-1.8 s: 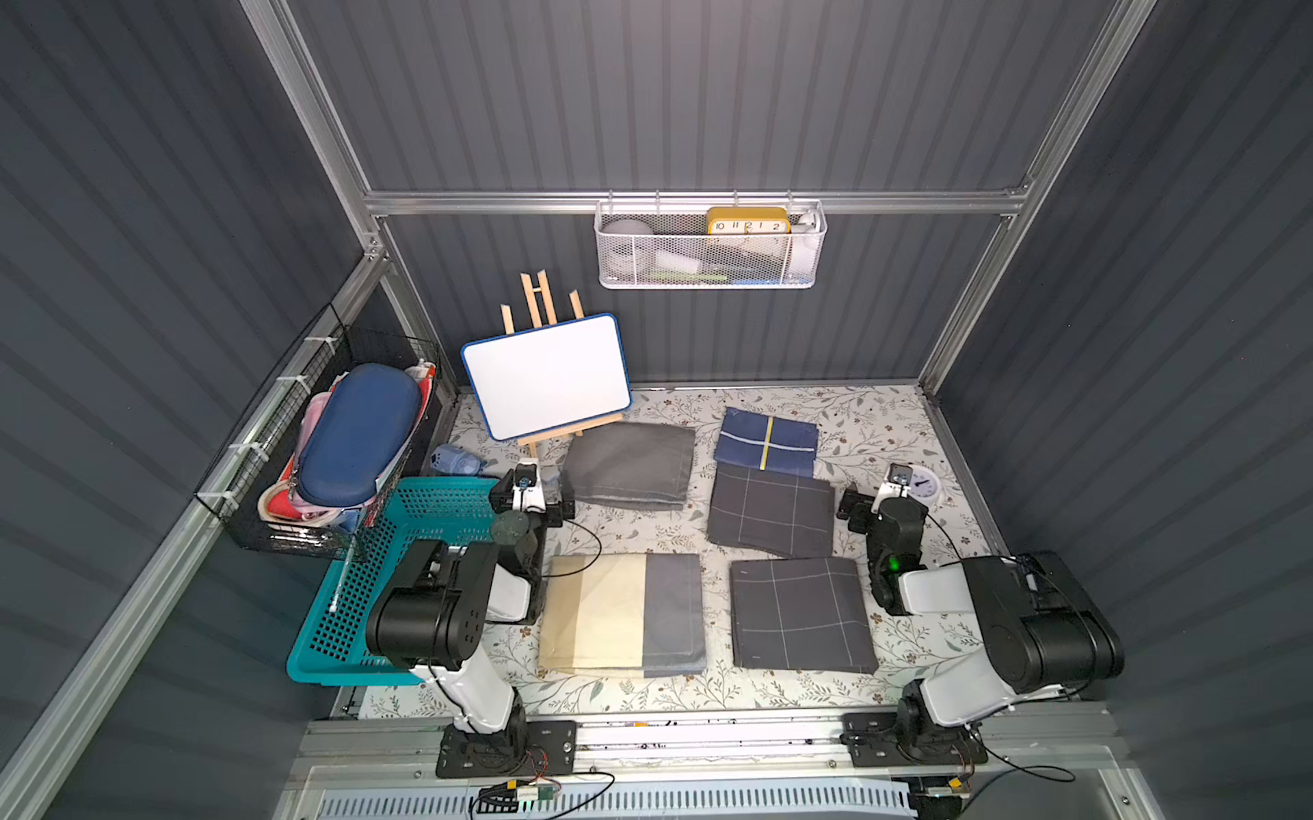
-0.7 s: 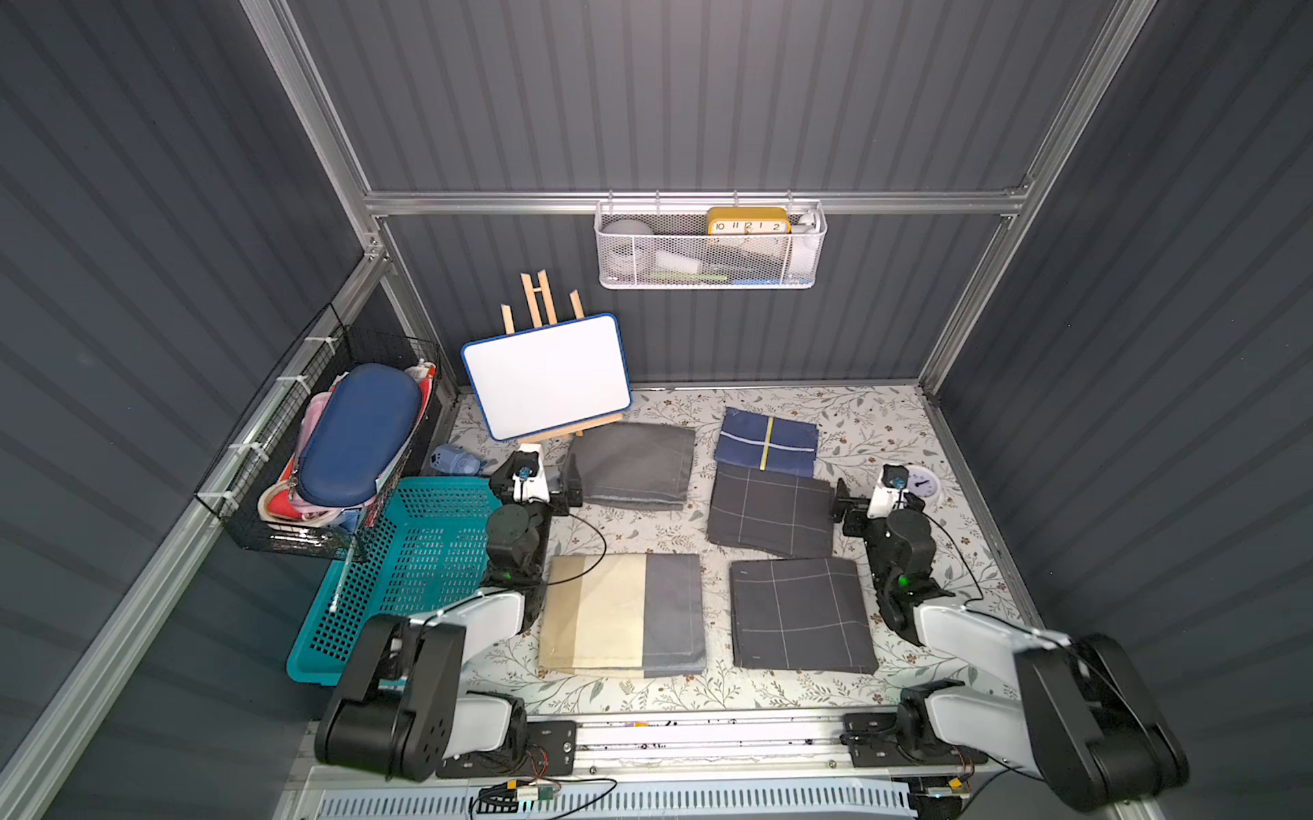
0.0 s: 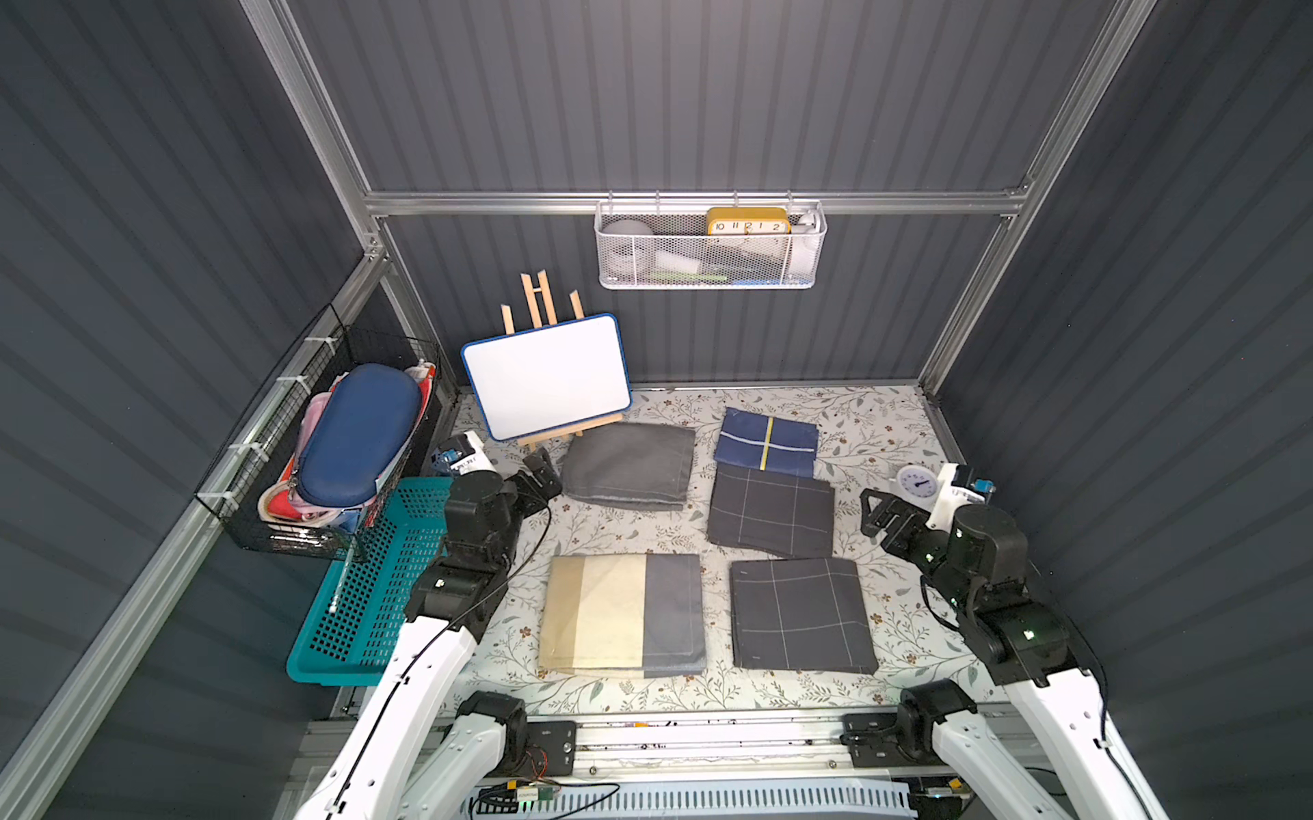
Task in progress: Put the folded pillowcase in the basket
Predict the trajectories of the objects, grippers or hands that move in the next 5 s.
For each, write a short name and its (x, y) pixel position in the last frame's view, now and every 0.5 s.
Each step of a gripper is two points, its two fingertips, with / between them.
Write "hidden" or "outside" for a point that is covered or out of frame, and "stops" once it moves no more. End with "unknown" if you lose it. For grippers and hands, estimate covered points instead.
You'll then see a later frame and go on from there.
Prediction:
teal plastic basket: (406, 576) (406, 576) (406, 576) (406, 576) (406, 576) (413, 573) (449, 561) (467, 558) stops
robot's left gripper: (492, 477)/(541, 452) (504, 498)/(553, 472) (569, 530)/(614, 514) (563, 554)/(613, 537) (475, 516)/(520, 482) (493, 520)/(535, 490) (546, 510)/(589, 487) (569, 498)/(611, 478) (530, 484)/(579, 464) (531, 496)/(581, 481) (535, 495)/(586, 482)
robot's right gripper: (863, 493)/(910, 511) (776, 551)/(823, 551) (733, 570)/(782, 561) (740, 571)/(789, 564) (745, 579)/(794, 571) (757, 582)/(806, 576) (756, 583)/(806, 576) (754, 583)/(804, 577) (694, 592)/(737, 580) (674, 610)/(710, 603) (675, 609)/(691, 608)

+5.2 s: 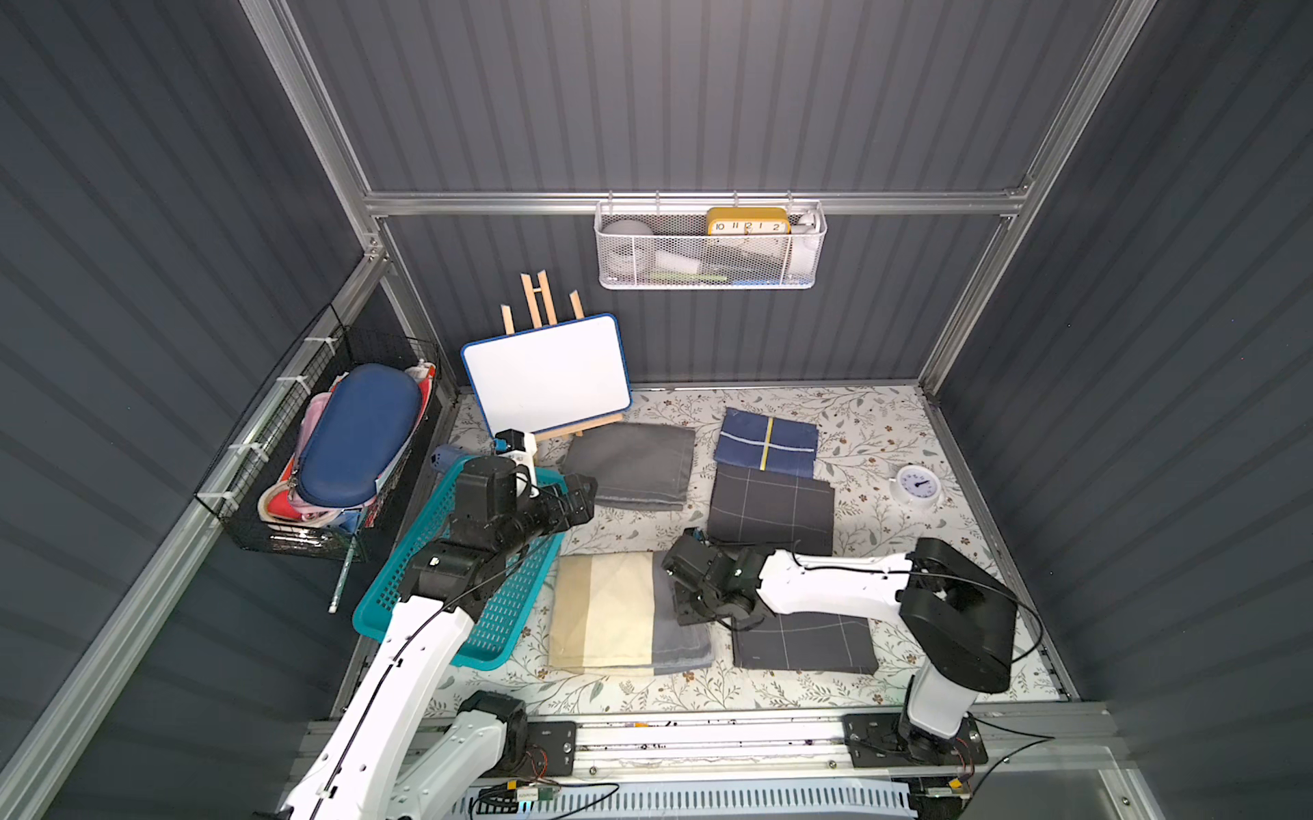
beige and grey striped pillowcase: (630, 611) (681, 562) (689, 578) (700, 578) (678, 559) (640, 526) (601, 494) (517, 508) (516, 509) (503, 504) (507, 525)
robot's left gripper: (544, 493)/(593, 483) (585, 487)/(625, 496) (621, 497)/(643, 537) (672, 535)/(675, 585) (685, 545)/(689, 562) (663, 480)/(663, 480) (579, 471)/(579, 471) (510, 471)/(510, 471) (498, 481)/(498, 481) (491, 473)/(491, 473) (502, 484)/(502, 484)
robot's right gripper: (686, 604)/(689, 603) (712, 545)/(715, 542) (745, 552)/(746, 547) (747, 549)/(748, 544) (759, 531)/(760, 526) (753, 540)/(782, 487) (783, 532)/(829, 488) (796, 541)/(844, 499) stops

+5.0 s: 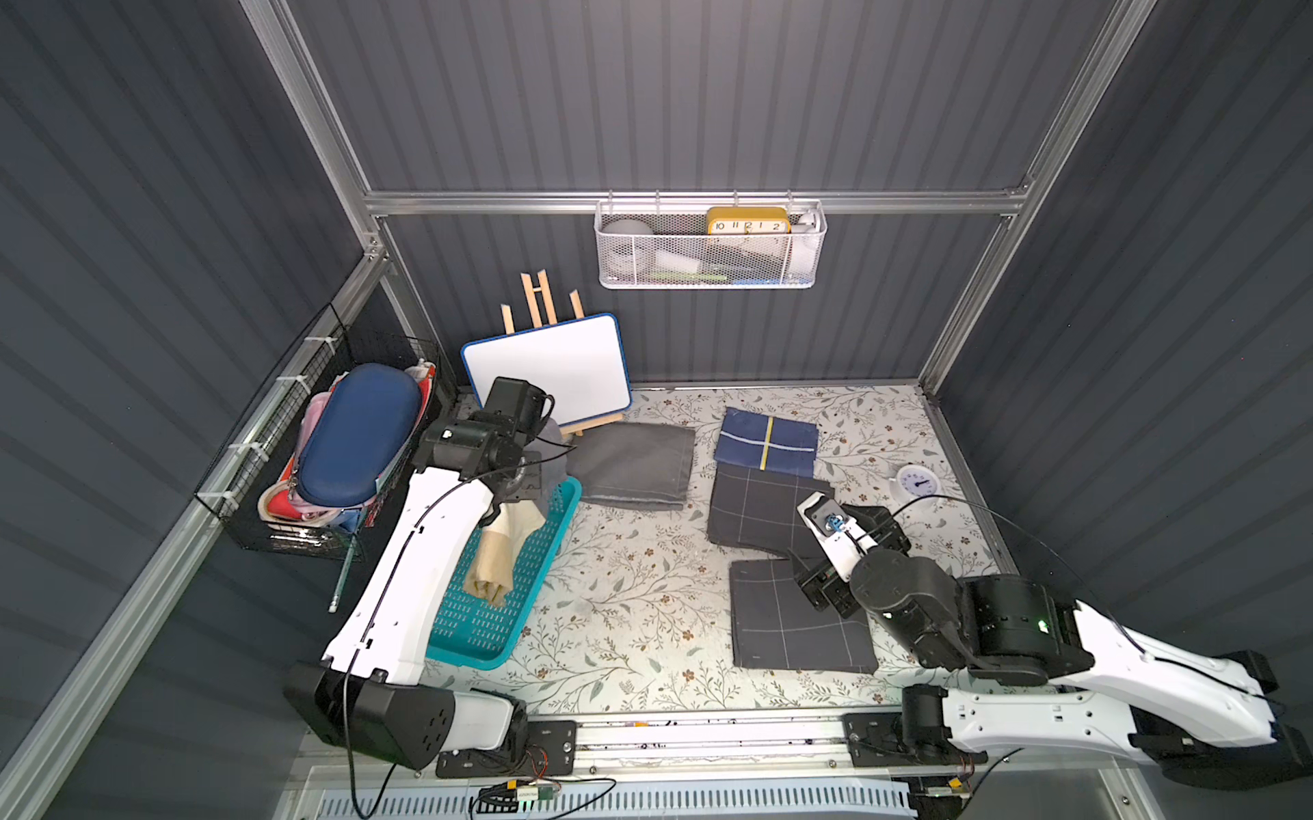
beige and grey striped pillowcase: (507, 525) (515, 553) (503, 555) (480, 558) (508, 534) (505, 552) (499, 565) (483, 557) (477, 552) (472, 556) (464, 556)
robot's left gripper: (502, 484)/(502, 484) (508, 518)/(508, 518) (502, 531)/(502, 531) (461, 519)/(461, 519) (490, 503)/(490, 503) (492, 533)/(492, 533) (469, 534)/(481, 530) (444, 515)/(452, 513) (422, 514)/(452, 507) (429, 525)/(458, 516) (472, 527)/(508, 516)

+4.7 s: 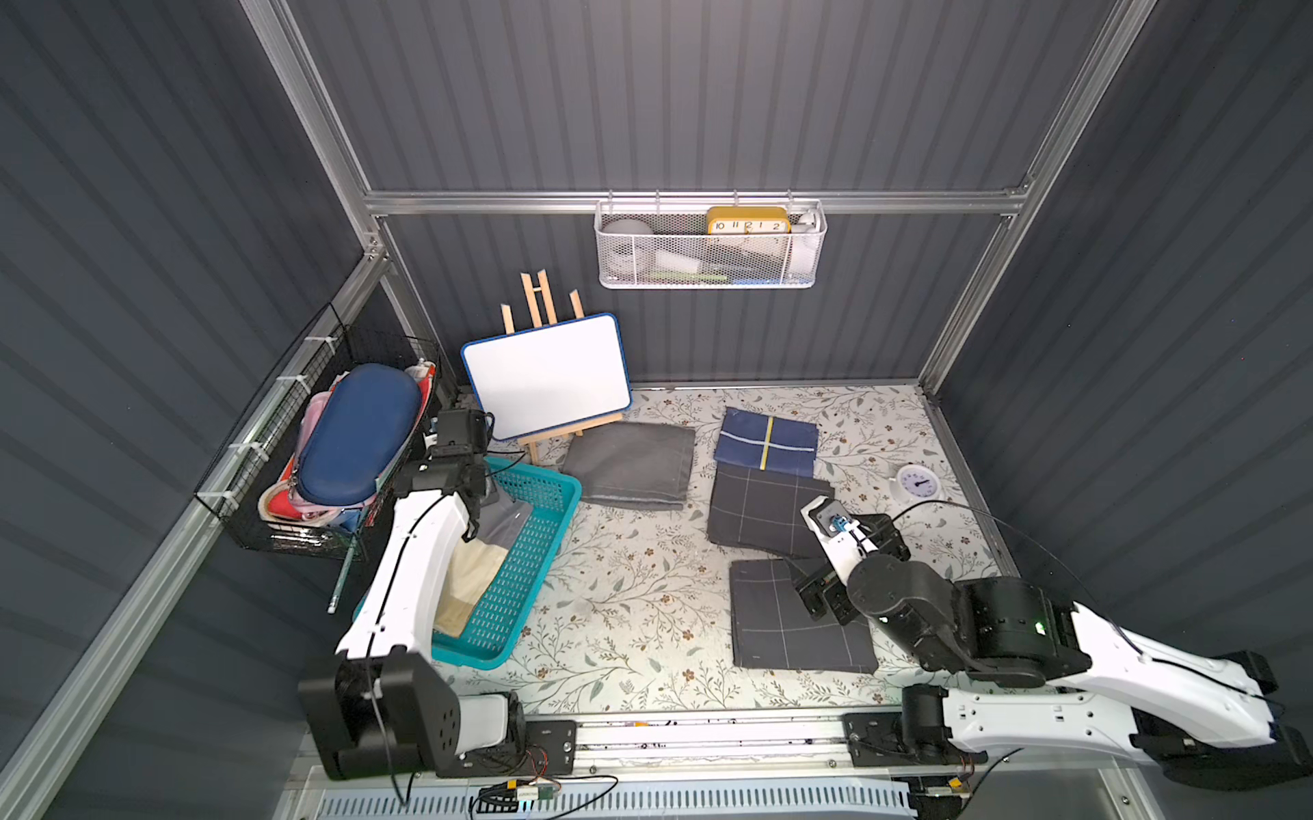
beige and grey striped pillowcase: (470, 558) (460, 556) (449, 553) (453, 555) (478, 562) (495, 572) stops
robot's left gripper: (433, 502)/(470, 490) (485, 552)/(519, 541) (483, 561)/(516, 549) (502, 552)/(517, 546) (531, 555)/(536, 553) (511, 564)/(559, 541) (529, 491)/(581, 471) (504, 462)/(561, 447) (496, 471)/(556, 462) stops
robot's right gripper: (788, 560)/(841, 517) (786, 561)/(839, 518) (803, 558)/(858, 517) (807, 561)/(861, 519) (806, 561)/(861, 520) (805, 560)/(860, 519) (788, 532)/(848, 503) (693, 479)/(743, 476) (661, 482)/(699, 487) (663, 489)/(691, 494) (668, 499)/(677, 500)

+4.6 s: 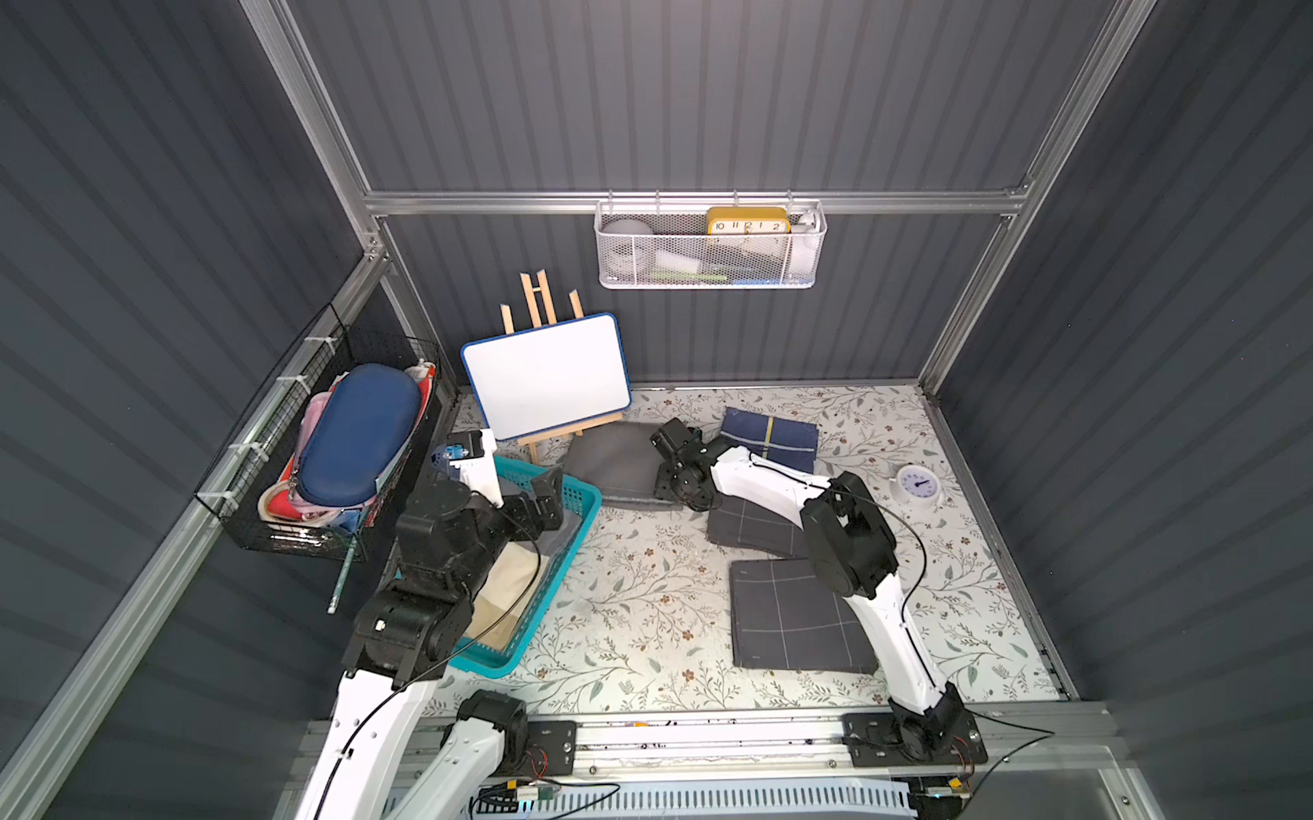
plain grey pillowcase: (628, 463) (648, 474) (668, 484) (689, 496) (695, 511) (678, 512) (666, 519) (663, 519) (658, 492) (612, 497) (556, 512)
robot's left gripper: (495, 475)/(556, 471) (496, 472)/(557, 468) (520, 468)/(578, 469) (584, 473)/(626, 505) (628, 509)/(641, 569) (629, 515)/(637, 579) (626, 512)/(631, 574) (629, 537)/(629, 556) (629, 470)/(629, 470) (580, 481)/(580, 481) (507, 488)/(507, 488)
robot's right gripper: (661, 492)/(686, 497) (673, 498)/(677, 499) (691, 429)/(696, 427) (725, 451)/(729, 446) (747, 480)/(750, 473) (739, 479)/(744, 471) (735, 473)/(741, 465) (728, 473)/(735, 466) (789, 483)/(839, 453) (776, 524)/(828, 493) (769, 532)/(820, 501)

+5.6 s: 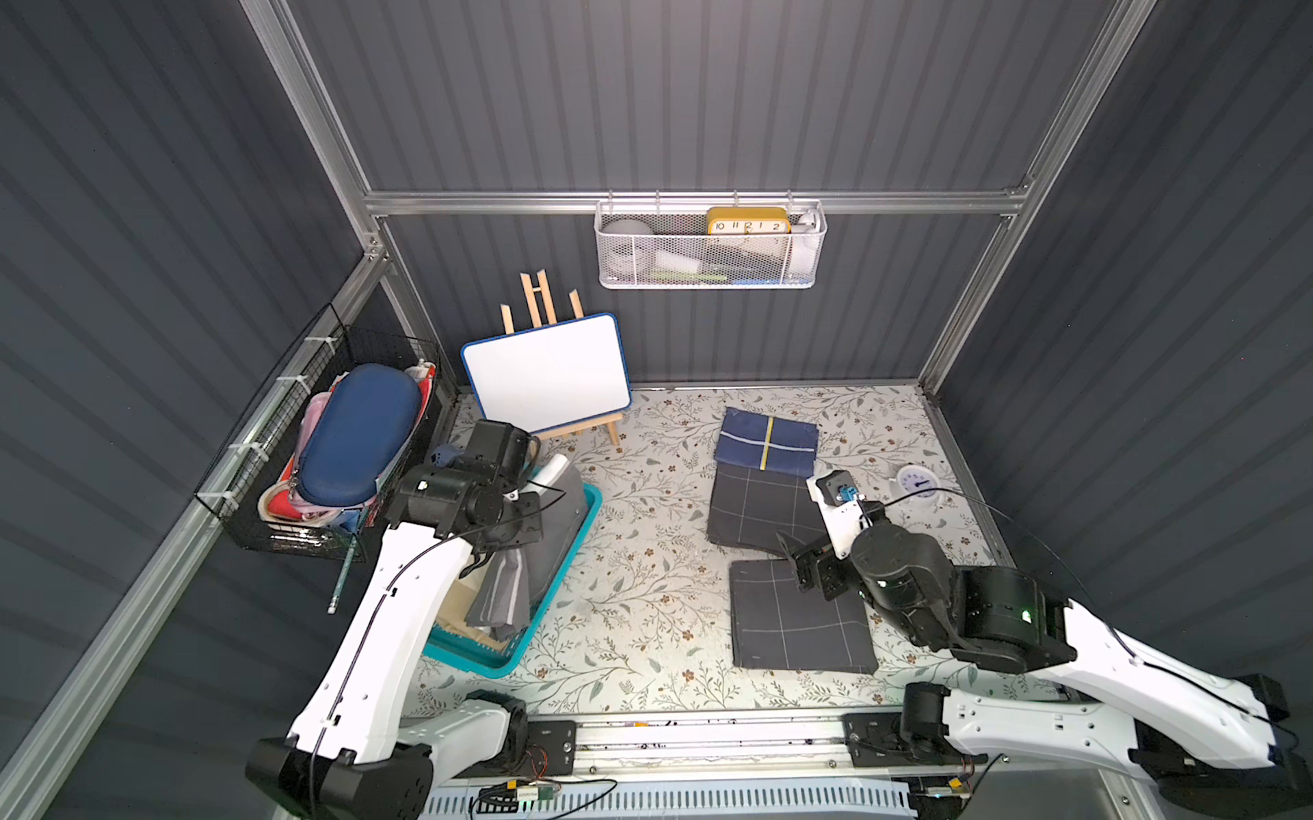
teal plastic basket: (488, 562) (488, 562) (488, 562) (488, 562) (489, 562) (490, 562) (490, 562) (513, 558) (555, 544) (593, 525) (593, 525)
beige and grey striped pillowcase: (503, 572) (503, 572) (503, 572) (503, 572) (502, 572) (500, 573) (499, 574) (521, 568) (561, 555) (597, 537) (597, 537)
plain grey pillowcase: (529, 543) (526, 549) (523, 551) (516, 551) (511, 554) (509, 559) (507, 564) (524, 556) (563, 545) (599, 529) (599, 529)
robot's left gripper: (514, 529)/(514, 529) (525, 533)/(525, 533) (512, 527)/(512, 527) (489, 525)/(492, 524) (441, 509)/(472, 503) (506, 509)/(546, 501) (545, 542)/(579, 531) (606, 527)/(635, 517) (658, 494)/(683, 484) (684, 465)/(711, 455) (637, 486)/(672, 484)
robot's right gripper: (780, 533)/(831, 503) (786, 536)/(838, 506) (783, 536)/(835, 507) (783, 537)/(835, 510) (775, 542)/(826, 514) (760, 548)/(810, 520) (765, 547)/(815, 520) (771, 548)/(823, 522) (778, 550)/(830, 524) (794, 562)/(850, 546) (792, 608)/(847, 606)

